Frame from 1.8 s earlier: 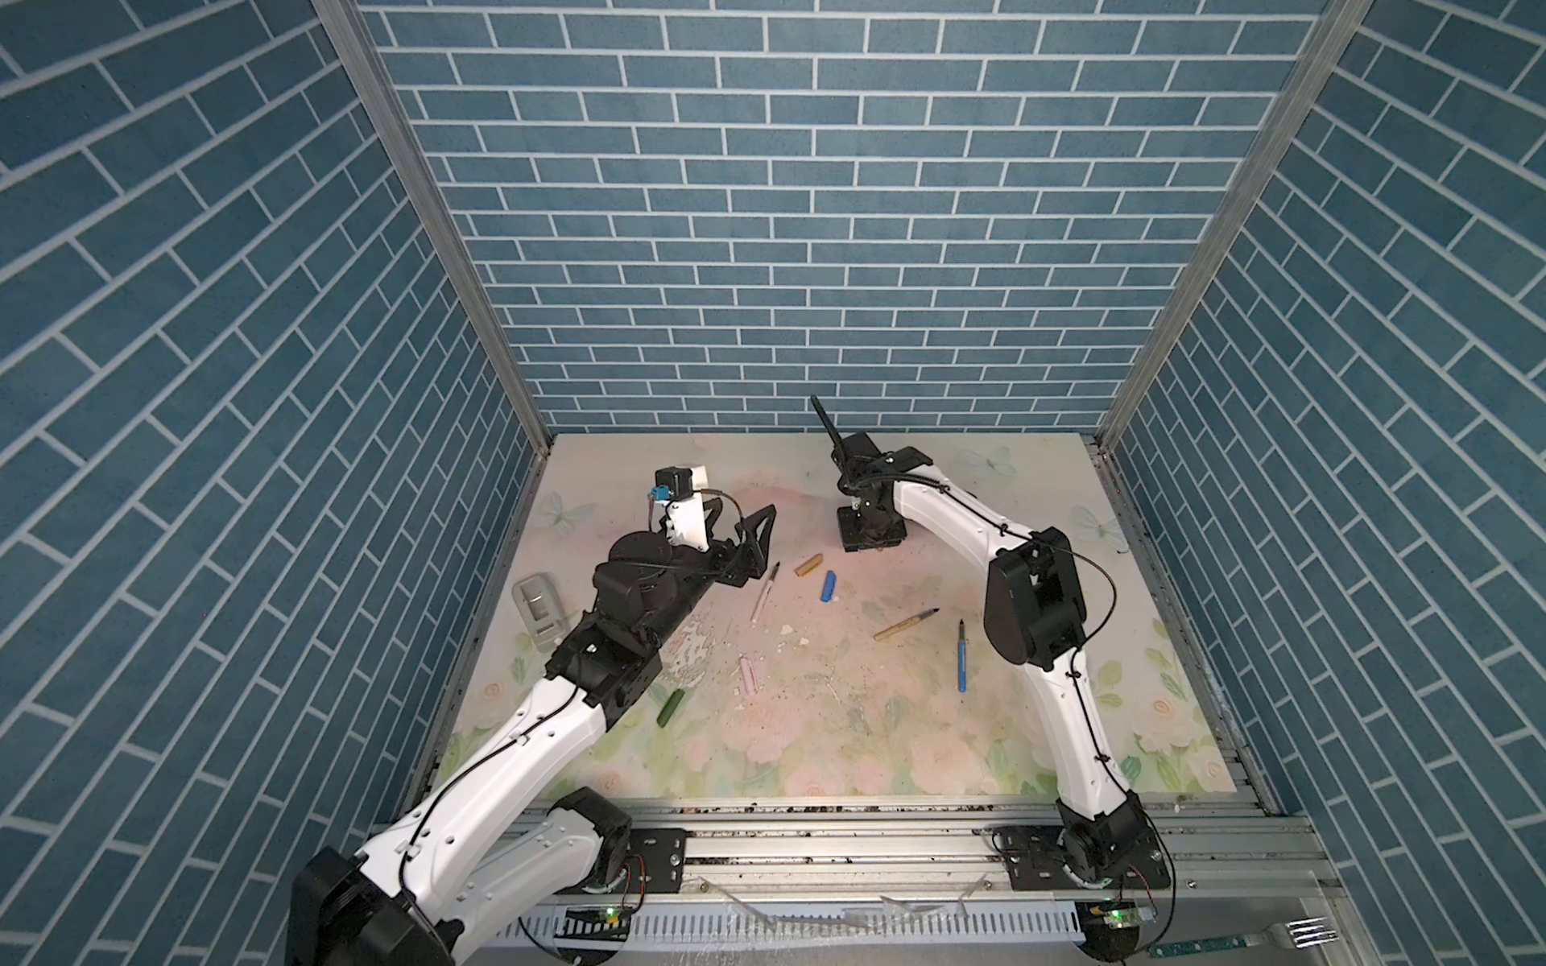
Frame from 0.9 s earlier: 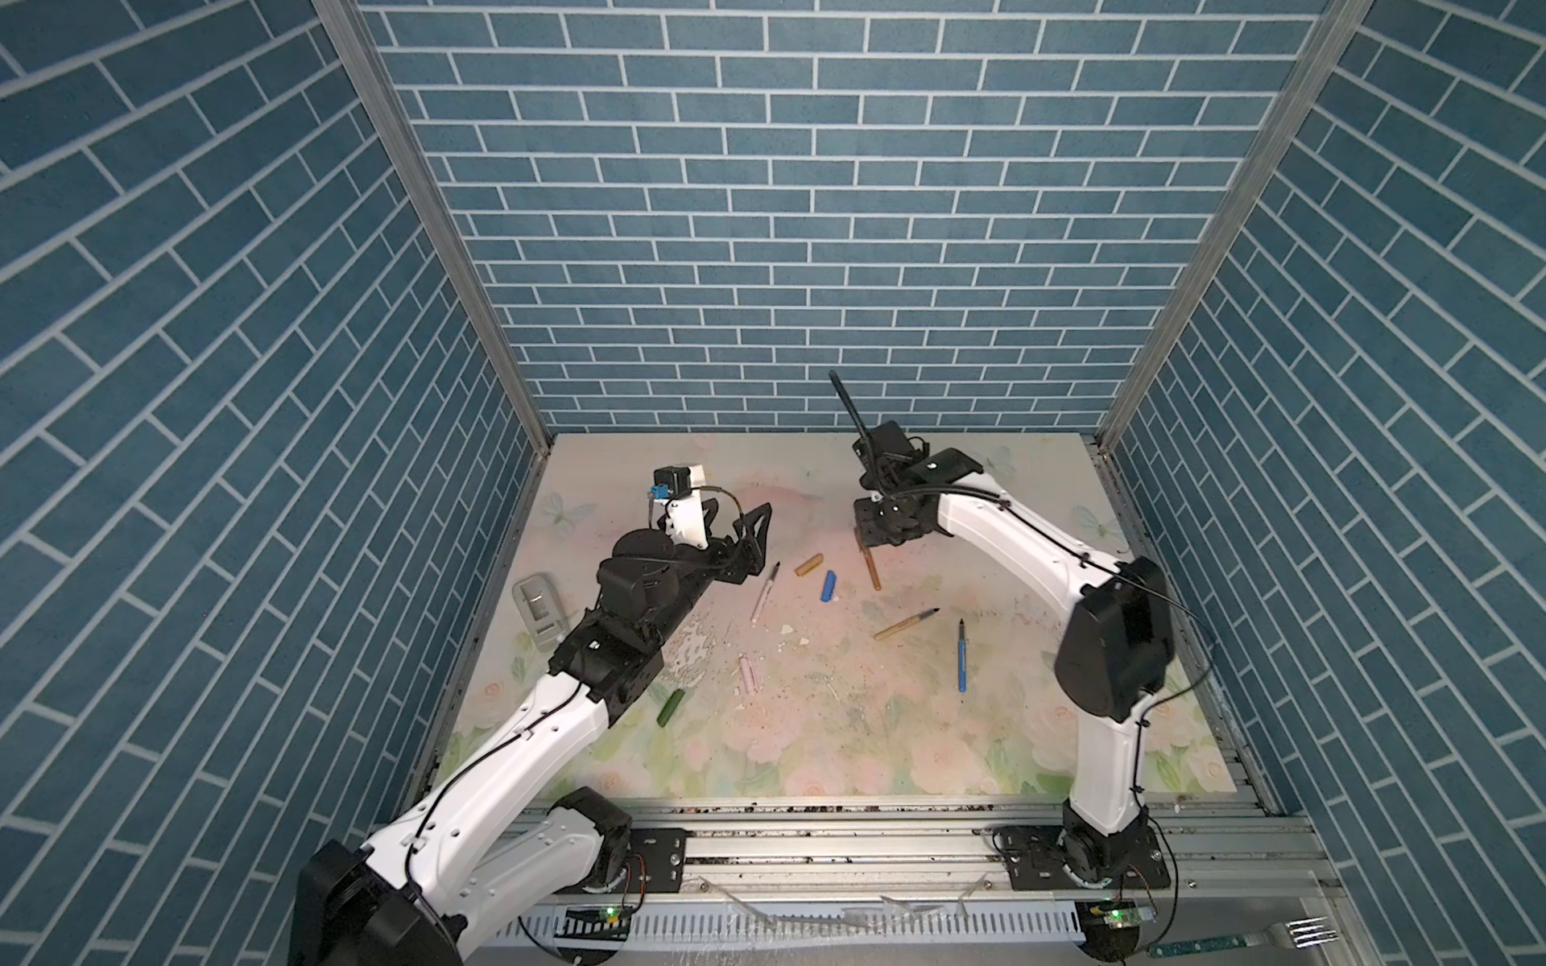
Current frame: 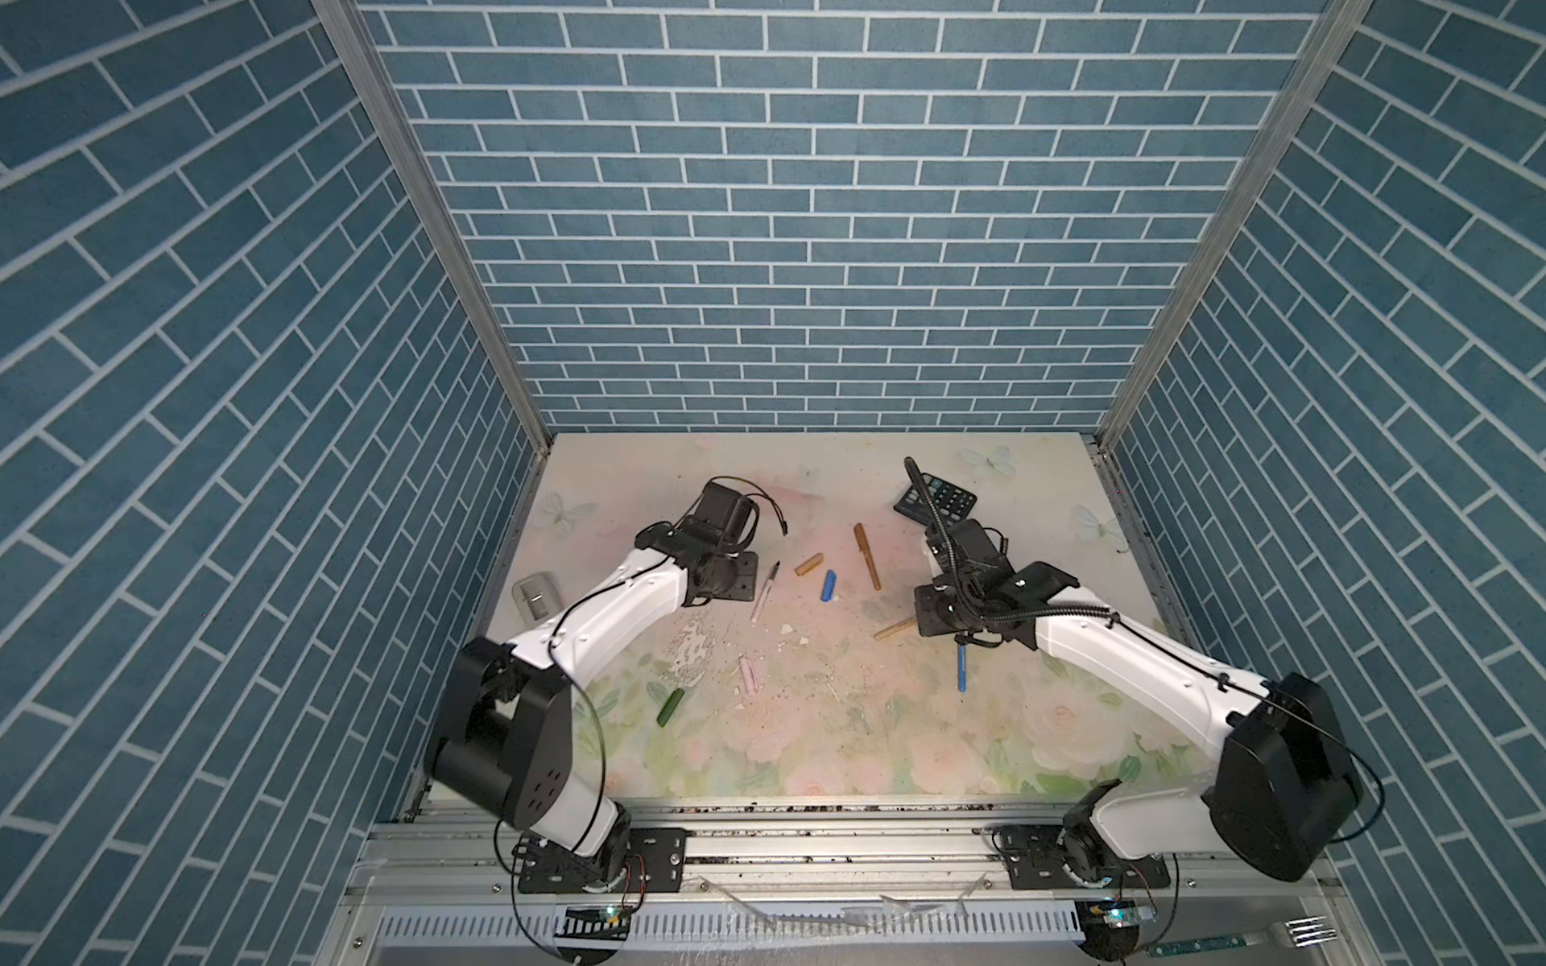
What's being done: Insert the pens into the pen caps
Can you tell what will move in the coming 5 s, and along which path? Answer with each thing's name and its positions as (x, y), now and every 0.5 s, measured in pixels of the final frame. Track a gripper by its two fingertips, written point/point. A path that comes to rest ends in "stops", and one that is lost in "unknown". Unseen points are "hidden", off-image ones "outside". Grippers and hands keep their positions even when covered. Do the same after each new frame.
pink pen: (766, 592) (766, 592) hidden hidden hidden hidden (850, 524) (849, 523) (840, 520) (801, 504) (731, 483)
robot's left gripper: (719, 579)/(750, 582) (757, 593)/(773, 600) (755, 612)/(762, 615) (755, 615)/(759, 616) (790, 561)/(794, 563) (842, 563)/(845, 565) (848, 563)/(851, 566) (841, 559)/(859, 573) (844, 559)/(848, 562) (808, 539)/(812, 542) (726, 517)/(732, 517)
robot's right gripper: (925, 609)/(927, 609) (934, 618)/(937, 617) (931, 617)/(934, 617) (932, 614)/(935, 614) (901, 602)/(918, 601) (857, 542)/(877, 534) (844, 517)/(853, 514) (844, 514)/(847, 513) (838, 516)/(841, 515) (846, 530)/(860, 526) (808, 617)/(822, 615)

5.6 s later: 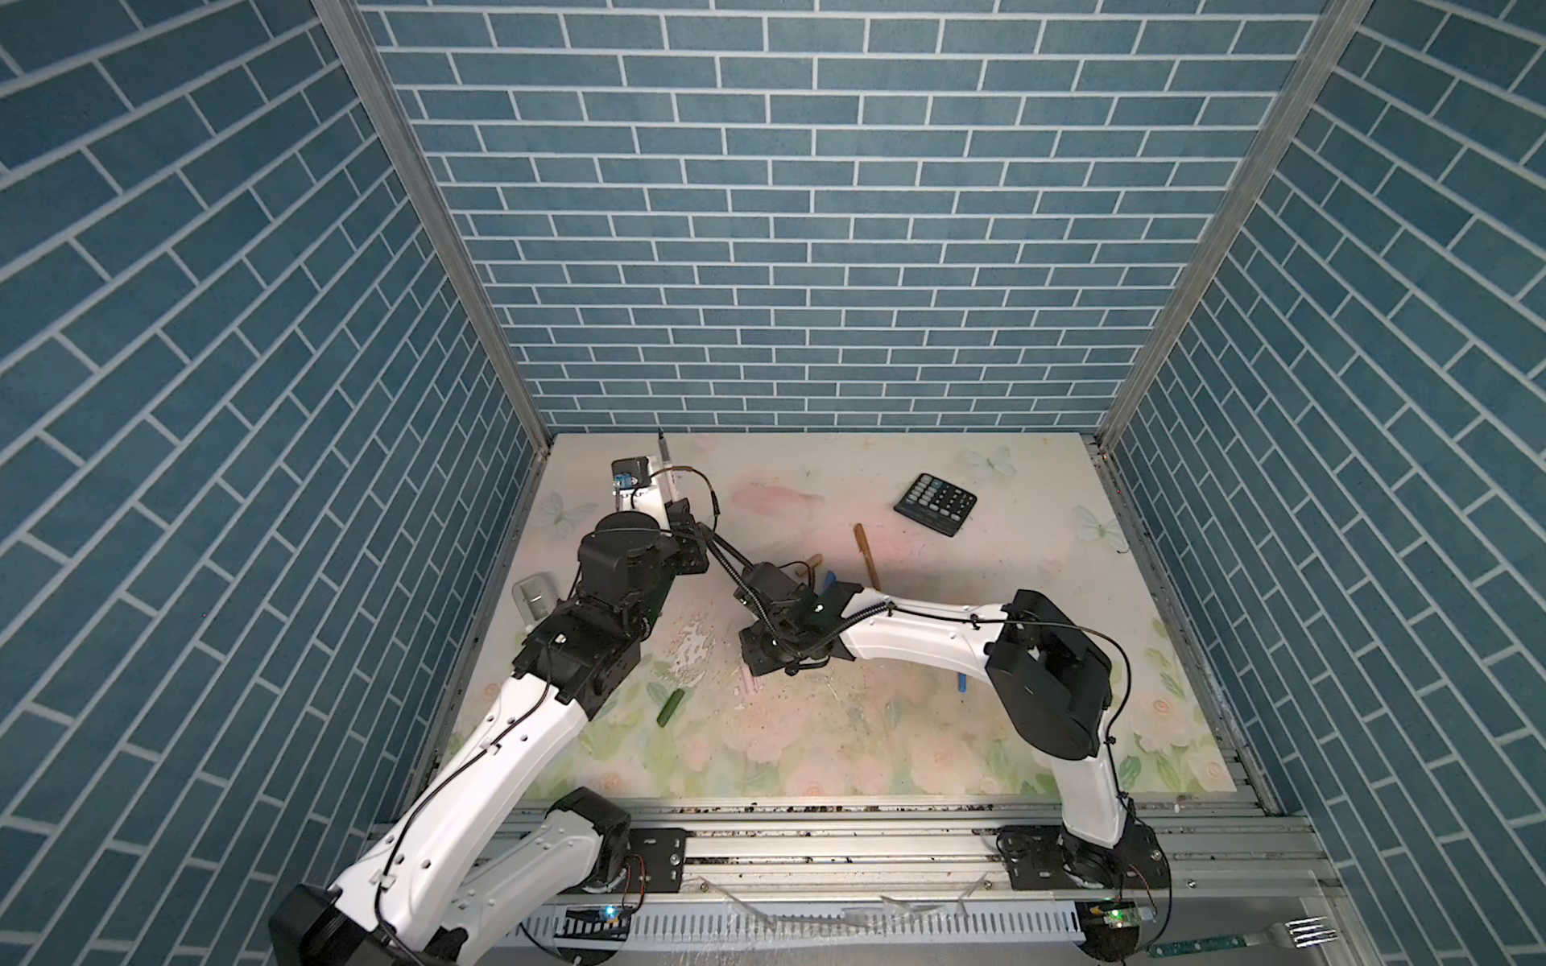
pink pen: (667, 473) (667, 476) (669, 476) (671, 474) (674, 473) (683, 475) (689, 476) stops
robot's left gripper: (680, 503)/(686, 503) (683, 505)/(690, 505) (686, 506)/(692, 505) (687, 504)/(693, 504) (689, 503)/(695, 503) (699, 506)/(705, 506) (705, 508)/(711, 508) stops
robot's right gripper: (743, 659)/(761, 653) (745, 678)/(760, 671) (748, 676)/(761, 670) (752, 673)/(762, 669) (790, 664)/(797, 662) (817, 653)/(833, 651) (827, 642)/(836, 640) (820, 653)/(838, 648) (819, 658)/(838, 652) (852, 644)/(862, 641) (847, 639)/(854, 637)

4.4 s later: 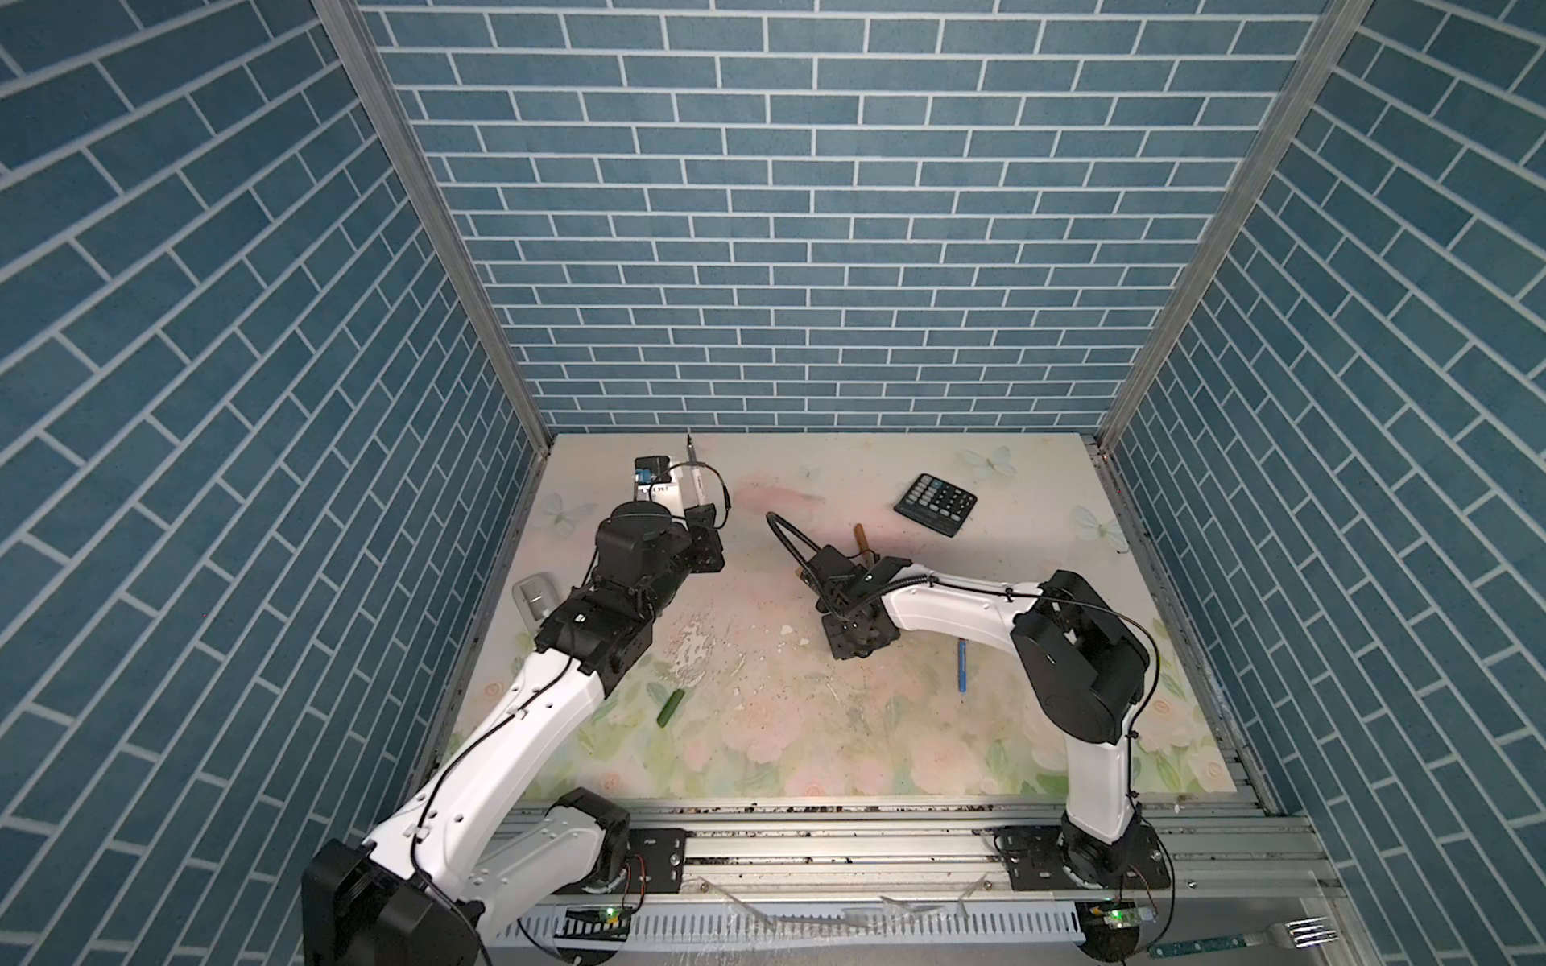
pink pen: (691, 478) (696, 478) (720, 478) (779, 488) (814, 506) stops
pink pen cap: hidden hidden (838, 558) (856, 488) (858, 436) (847, 433) (837, 441) (833, 452) (829, 462) (827, 478) (818, 484)
robot's left gripper: (707, 509)/(713, 509) (710, 511)/(716, 510) (727, 508)/(732, 508) (790, 520)/(795, 522) (824, 544)/(828, 547) (829, 550)/(833, 552) (829, 549)/(833, 552) (827, 551)/(831, 554) stops
robot's right gripper: (846, 644)/(863, 639) (850, 640)/(856, 638) (839, 586)/(845, 585) (854, 495)/(859, 493) (851, 448)/(856, 447) (832, 449)/(837, 447) (830, 454)/(835, 452) (827, 466)/(831, 465) (819, 476)/(824, 475) (824, 489)/(829, 488) (801, 536)/(810, 533)

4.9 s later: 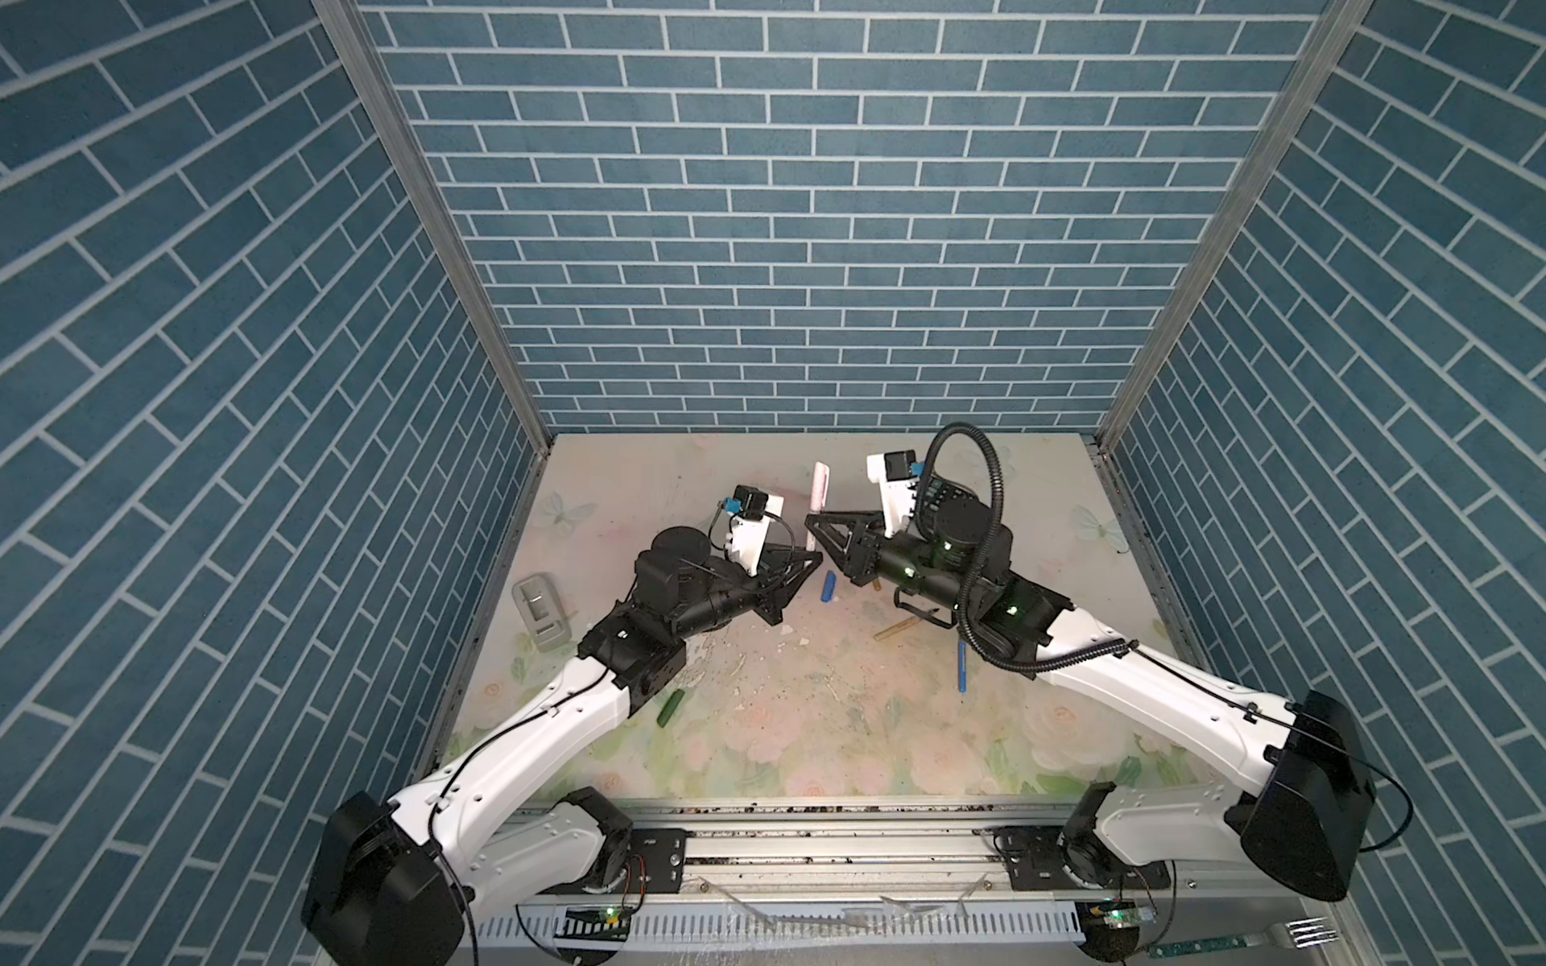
pink pen: (814, 517) (813, 511) (813, 509) (812, 512) (804, 527) (795, 541) (786, 514) (779, 495) (774, 487) hidden hidden
pink pen cap: (819, 485) (816, 479) (816, 477) (815, 481) (807, 495) (800, 510) (788, 484) (779, 465) (774, 458) hidden hidden
robot's left gripper: (817, 554)/(821, 556) (814, 549)/(819, 551) (817, 546)/(821, 549) (820, 548)/(824, 551) (815, 551)/(819, 554) (797, 573)/(801, 575) (792, 582)/(796, 584) (789, 531)/(793, 533) (781, 522)/(786, 524) (742, 546)/(747, 546) (736, 572)/(741, 572)
robot's right gripper: (808, 520)/(815, 518) (815, 548)/(827, 544) (840, 481)/(859, 474) (813, 468)/(827, 461) (810, 475)/(814, 474) (795, 507)/(799, 506) (790, 516)/(795, 515) (792, 523)/(813, 513) (886, 542)/(909, 537) (931, 581)/(955, 580) (950, 606)/(975, 606)

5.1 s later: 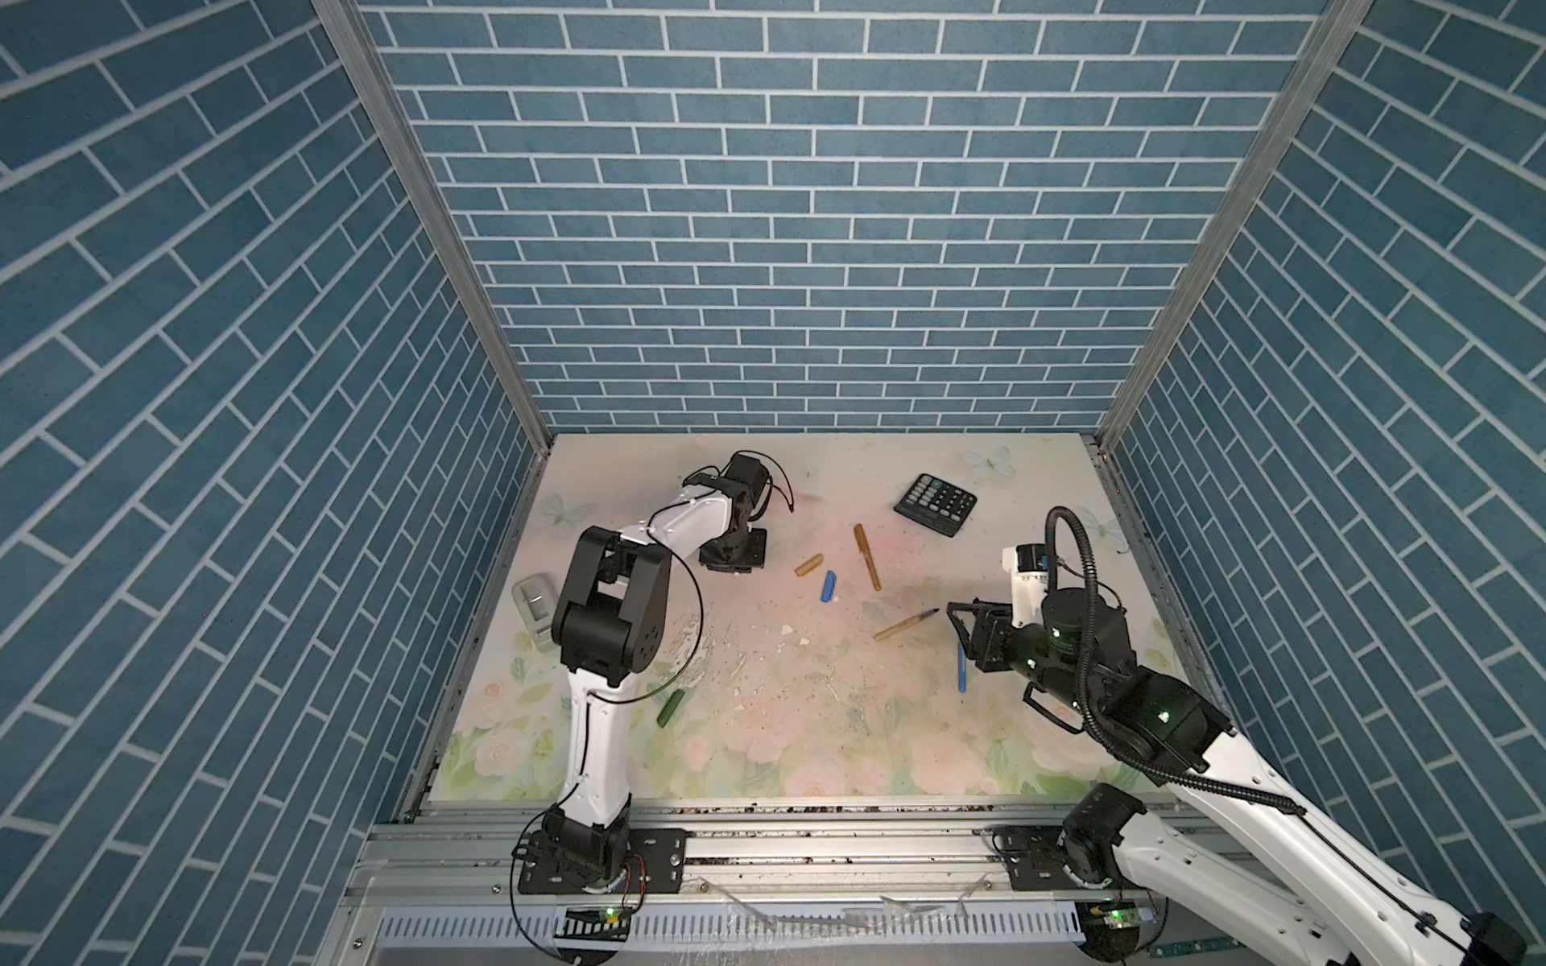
robot's left gripper: (735, 568)/(743, 569) (733, 569)/(751, 570) (703, 544)/(726, 543) (636, 622)/(659, 613) (643, 613)/(659, 606) (649, 609)/(654, 607) (673, 582)/(678, 581) (771, 610)/(776, 610) (803, 618)/(807, 620) (804, 620)/(808, 622) (797, 618)/(817, 627)
robot's right gripper: (951, 606)/(975, 606) (952, 606)/(976, 606) (947, 611)/(972, 611) (924, 614)/(947, 614) (925, 620)/(947, 619) (925, 620)/(945, 620) (921, 622)/(941, 621) (876, 609)/(897, 610) (819, 575)/(837, 573) (804, 572)/(811, 572) (804, 573)/(807, 573)

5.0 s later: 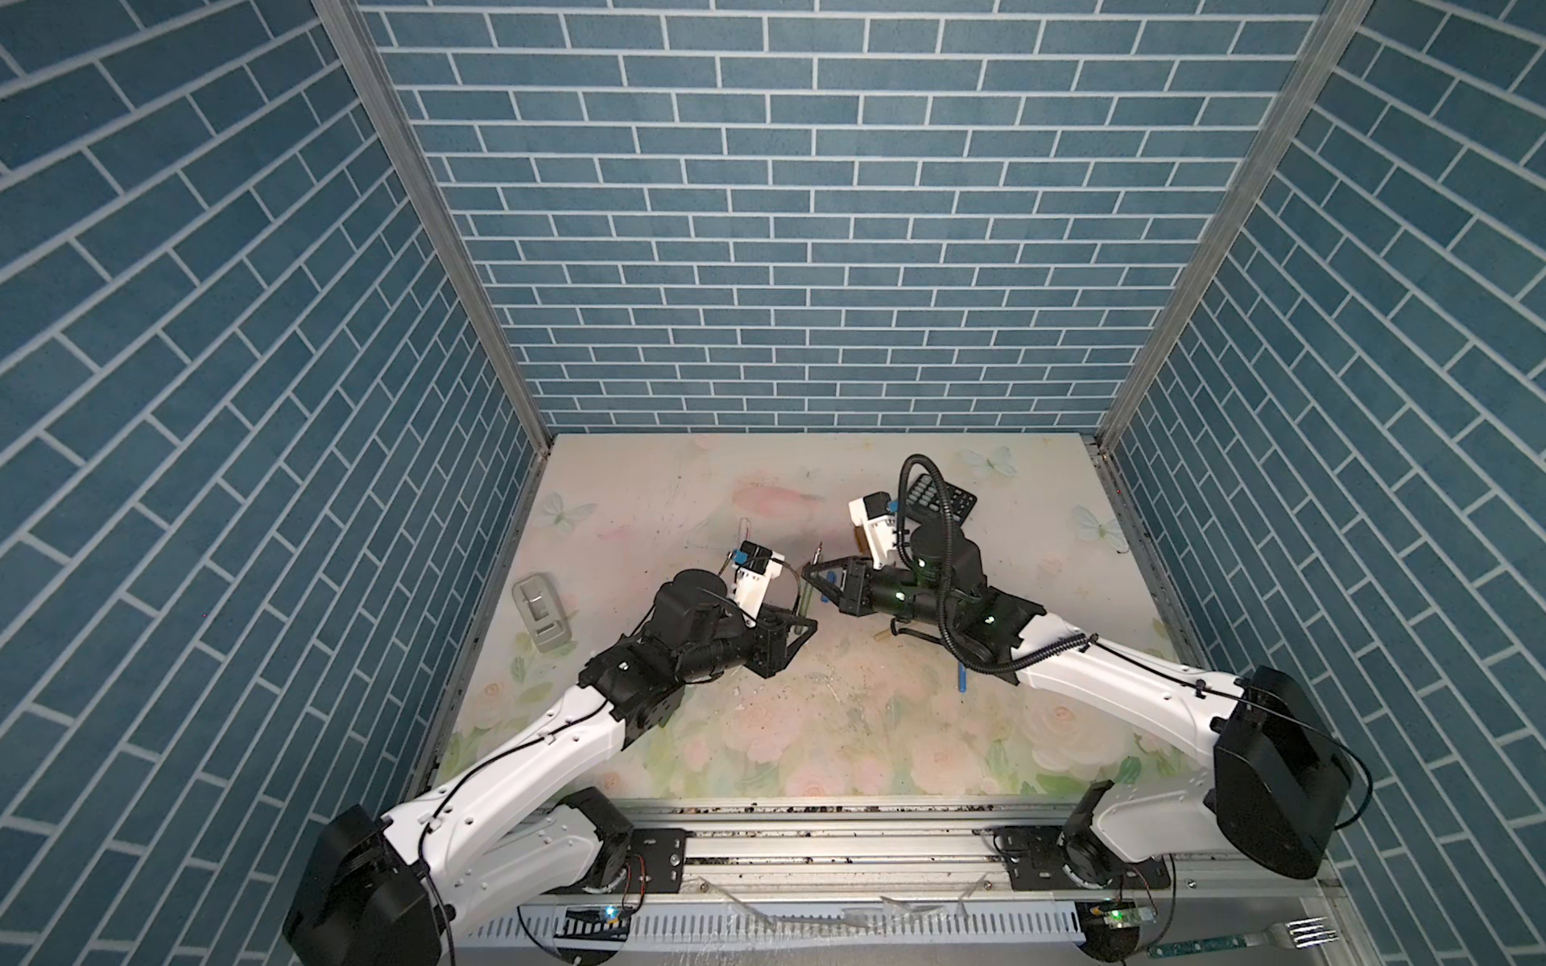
green pen: (809, 580) (807, 578) (805, 579) (800, 574) (751, 531) (661, 472) (598, 486) stops
robot's left gripper: (797, 618)/(817, 627) (803, 612)/(810, 615) (799, 607)/(812, 614) (800, 618)/(805, 620) (761, 551)/(767, 552) (674, 507)/(680, 506) (610, 516)/(615, 514) stops
robot's right gripper: (804, 572)/(807, 572) (800, 570)/(803, 570) (798, 572)/(800, 572) (798, 575)/(801, 575) (815, 564)/(832, 563) (754, 659)/(780, 648) (678, 687)/(710, 664) (656, 704)/(688, 675) (674, 711)/(700, 686) (691, 709)/(704, 696) (694, 695)/(707, 684)

